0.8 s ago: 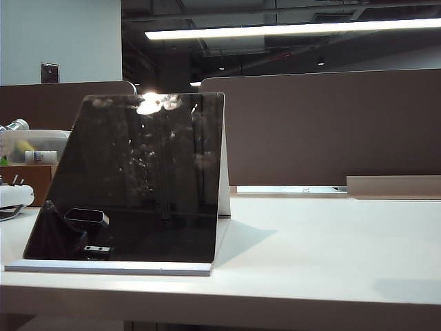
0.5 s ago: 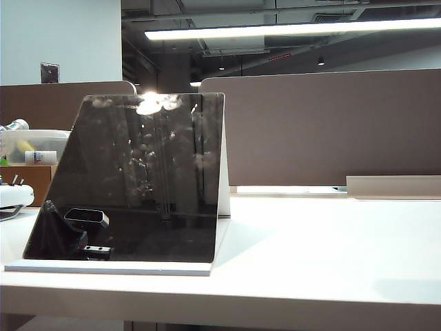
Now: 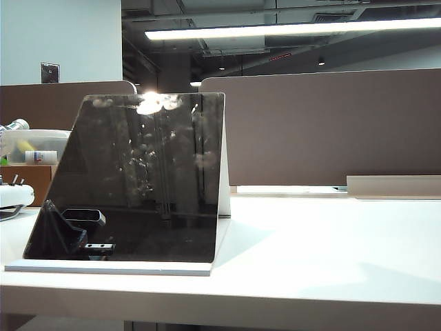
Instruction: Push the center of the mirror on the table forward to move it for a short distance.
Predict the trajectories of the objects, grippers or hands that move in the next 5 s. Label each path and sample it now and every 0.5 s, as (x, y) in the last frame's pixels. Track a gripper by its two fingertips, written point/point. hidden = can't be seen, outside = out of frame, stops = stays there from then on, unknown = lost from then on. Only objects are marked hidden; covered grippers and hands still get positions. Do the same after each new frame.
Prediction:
square mirror with white stand: (135, 186) (135, 186) (135, 186) (135, 186) (140, 184) (153, 179) (180, 170) (184, 167) (188, 166) stops
robot's left gripper: outside outside outside (98, 76)/(98, 76) (143, 153)/(143, 153) (156, 174)/(156, 174) (198, 169)/(198, 169) (191, 163)/(191, 163) (195, 172)/(195, 172) (215, 78)/(215, 78) outside
robot's right gripper: outside (393, 138)/(393, 138) (381, 151)/(381, 151) (381, 151)/(381, 151) (382, 152)/(382, 152) (384, 154)/(384, 154) (428, 172)/(428, 172) (429, 173)/(429, 173) (429, 176)/(429, 176) (430, 148)/(430, 148) outside

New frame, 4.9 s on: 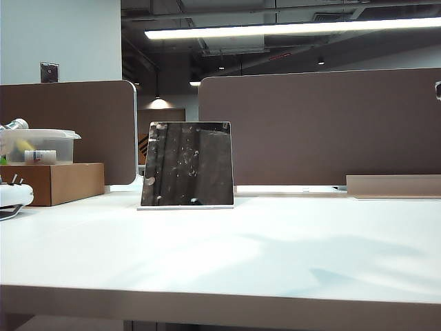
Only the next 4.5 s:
robot's right gripper: (438, 94)/(438, 94) outside outside stops

